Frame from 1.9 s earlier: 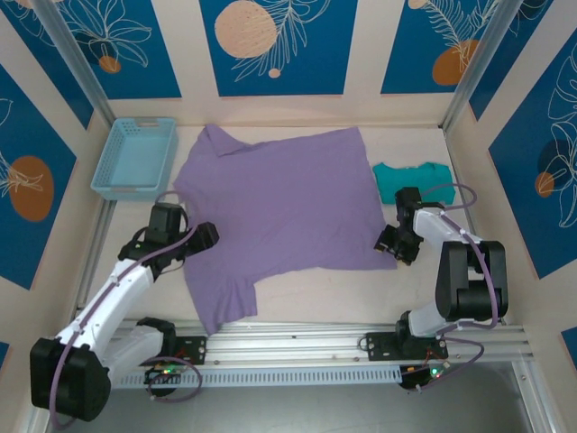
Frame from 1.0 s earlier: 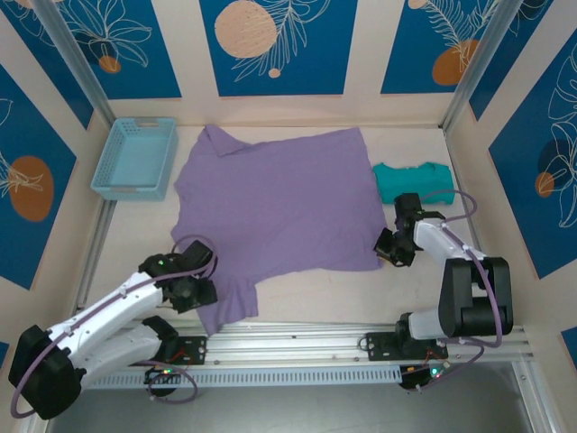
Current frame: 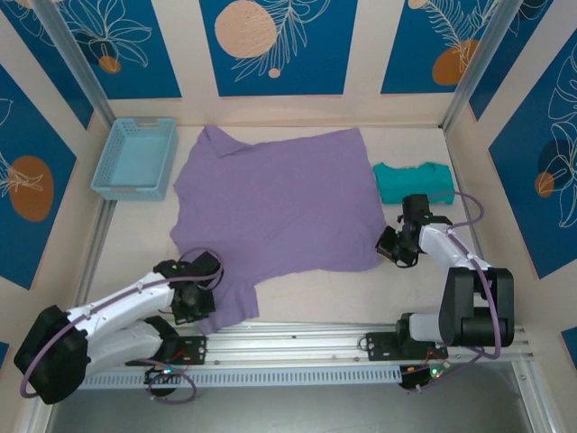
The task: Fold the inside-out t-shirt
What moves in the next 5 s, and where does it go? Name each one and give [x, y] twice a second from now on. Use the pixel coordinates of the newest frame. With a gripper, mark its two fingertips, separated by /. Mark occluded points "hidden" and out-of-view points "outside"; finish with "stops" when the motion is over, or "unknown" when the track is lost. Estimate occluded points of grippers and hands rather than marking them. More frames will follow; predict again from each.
purple t-shirt: [274, 213] [275, 202] [276, 191] [276, 189] [276, 187] [276, 186] [279, 192] [279, 206] stops
robot's left gripper: [201, 316]/[201, 316] [196, 272]/[196, 272] [189, 229]/[189, 229] [187, 206]/[187, 206] [181, 189]/[192, 180] [195, 219]/[208, 211] [198, 239]/[212, 231] [190, 244]/[201, 237] [192, 255]/[197, 251] stops
robot's right gripper: [382, 253]/[382, 253] [385, 242]/[386, 242] [384, 221]/[385, 221] [380, 203]/[381, 204] [369, 185]/[380, 191] [359, 207]/[370, 211] [368, 223]/[379, 224] [294, 225]/[308, 216] [227, 258]/[235, 245] [231, 232]/[232, 231] [271, 186]/[280, 185]

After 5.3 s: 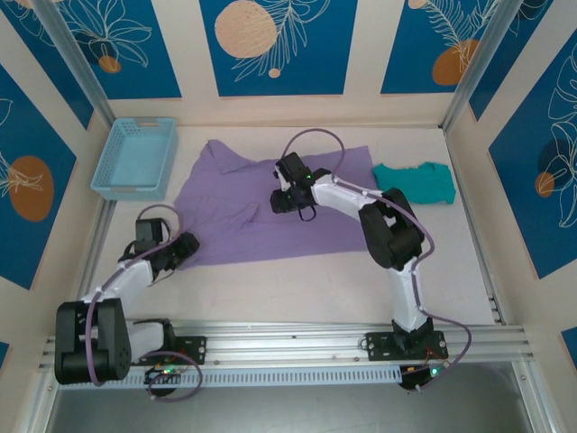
purple t-shirt: [278, 207] [278, 207] [278, 207] [278, 207] [278, 207] [278, 207] [278, 207] [278, 216] [278, 225] stops
robot's left gripper: [184, 253]/[195, 243] [190, 209]/[203, 202] [202, 202]/[211, 199] [205, 201]/[206, 200] [196, 192]/[196, 192] [185, 191]/[197, 187] [202, 226]/[217, 219] [198, 264]/[213, 256] [199, 208]/[214, 198] [203, 206]/[218, 196] [204, 208]/[219, 198]
robot's right gripper: [277, 205]/[287, 203] [303, 227]/[314, 224] [305, 227]/[316, 224] [305, 227]/[316, 224] [306, 228]/[317, 226] [317, 227]/[333, 224] [351, 223]/[370, 229] [355, 253]/[371, 263] [354, 181]/[372, 189] [358, 175]/[376, 181] [363, 171]/[382, 177]

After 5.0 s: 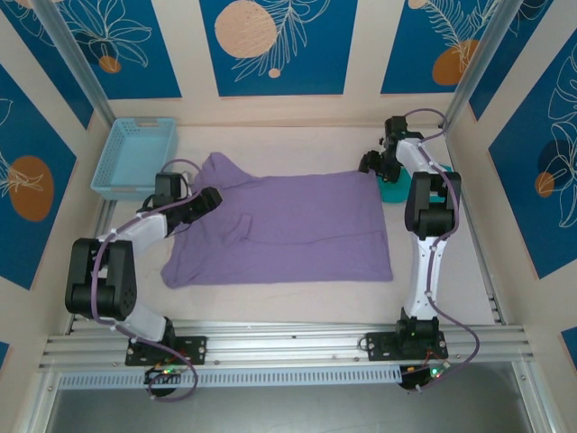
robot's left gripper: [204, 208]/[219, 198] [206, 207]/[220, 197] [206, 208]/[221, 198] [206, 200]/[221, 191] [208, 174]/[221, 169] [213, 166]/[222, 163] [214, 162]/[221, 160] [216, 158]/[217, 158] [216, 159]/[219, 158] [217, 156]/[217, 156] [207, 150]/[207, 150]
robot's right gripper: [363, 171]/[382, 177] [354, 173]/[373, 175] [356, 170]/[373, 172] [363, 169]/[370, 170] [366, 169]/[367, 169] [366, 169]/[366, 169] [365, 169]/[366, 169] [365, 169]/[366, 169] [365, 169]/[365, 169] [364, 169]/[365, 169] [366, 163]/[366, 163]

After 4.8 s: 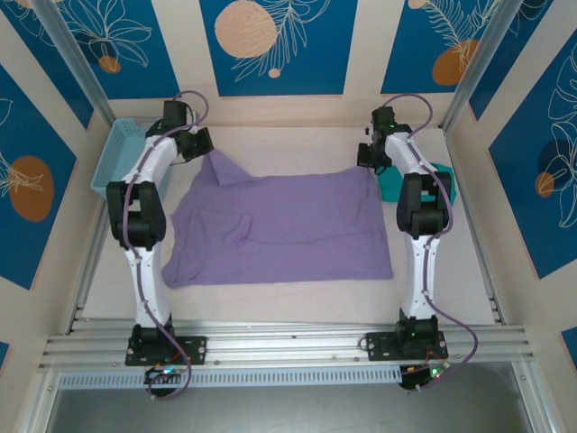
purple t-shirt: [278, 226] [278, 230] [278, 237] [278, 243] stops
robot's left gripper: [210, 148]/[210, 148] [201, 169]/[201, 169] [183, 187]/[183, 187] [188, 222]/[188, 222] [193, 236]/[193, 236] [196, 236]/[196, 236] [196, 236]/[196, 236] [195, 236]/[195, 236] [190, 234]/[190, 234] stops
robot's right gripper: [365, 164]/[365, 164] [371, 170]/[371, 170] [382, 195]/[382, 195] [383, 222]/[384, 222] [328, 219]/[345, 216] [218, 260]/[234, 238] [209, 248]/[226, 226] [222, 231]/[231, 221] [236, 236]/[241, 231] [219, 263]/[227, 251] [225, 250]/[225, 250]

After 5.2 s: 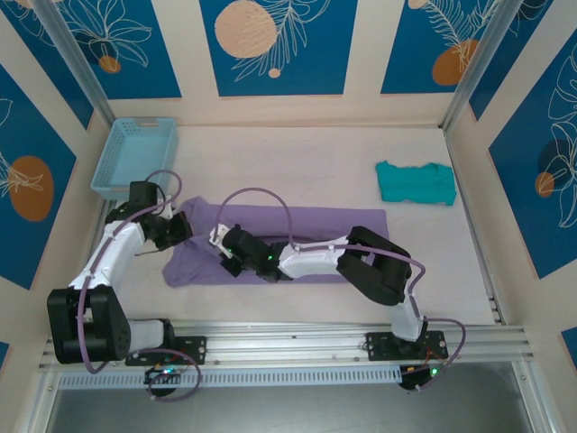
purple t-shirt: [278, 244] [278, 244] [278, 244] [278, 244] [278, 244] [278, 244] [278, 244] [282, 245] [283, 246] [236, 235] [211, 229]
robot's left gripper: [190, 235]/[190, 235] [190, 234]/[190, 234] [190, 234]/[190, 234] [189, 234]/[189, 234] [179, 239]/[193, 232] [170, 233]/[192, 218] [173, 242]/[199, 229] [209, 238]/[224, 233] [213, 239]/[214, 239] [173, 205]/[174, 205] [161, 192]/[161, 192]
robot's right gripper: [224, 250]/[225, 250] [215, 260]/[223, 248] [224, 254]/[224, 253] [226, 251]/[226, 251] [229, 265]/[235, 257] [228, 256]/[237, 250] [249, 249]/[258, 244] [252, 249]/[262, 244] [260, 249]/[270, 244] [299, 231]/[310, 228] [314, 228]/[325, 226]

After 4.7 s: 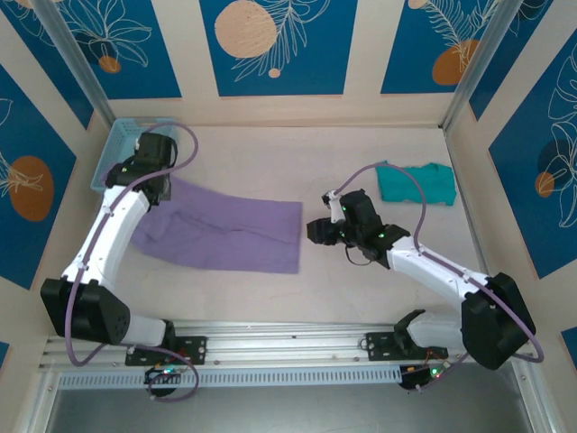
purple t-shirt: [213, 229] [210, 228] [215, 236] [215, 235] [215, 235] [218, 234] [220, 235] [221, 235] [235, 237] [251, 239] [258, 240]
robot's left gripper: [143, 187]/[143, 187] [200, 203]/[205, 205] [231, 214]/[253, 220] [187, 238]/[213, 233] [213, 232]/[228, 226] [256, 250]/[267, 250] [230, 225]/[247, 222] [185, 231]/[203, 219] [211, 265]/[230, 257] [282, 269]/[300, 270] [224, 195]/[247, 189]
robot's right gripper: [308, 227]/[320, 225] [314, 228]/[326, 225] [314, 233]/[327, 231] [255, 220]/[268, 221] [256, 213]/[262, 214] [265, 199]/[268, 200] [279, 213]/[290, 215] [244, 254]/[254, 253] [274, 232]/[284, 232] [290, 199]/[303, 198] [301, 205]/[322, 208]

